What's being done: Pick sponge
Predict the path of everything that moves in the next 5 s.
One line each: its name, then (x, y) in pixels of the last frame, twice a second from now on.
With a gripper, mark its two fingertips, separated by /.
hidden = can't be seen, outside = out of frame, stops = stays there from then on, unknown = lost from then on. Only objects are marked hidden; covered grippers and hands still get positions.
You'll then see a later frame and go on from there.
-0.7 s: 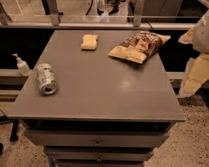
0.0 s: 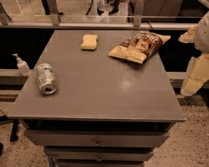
robot gripper: (184, 94)/(179, 39) (162, 85)/(163, 38) (140, 76)/(147, 36) (119, 68)/(130, 39) (105, 61)/(118, 42) (96, 57)/(110, 41) (89, 55)/(102, 39) (81, 53)/(94, 37) (80, 52)/(90, 36) (84, 50)/(91, 36) (88, 48)/(92, 37)

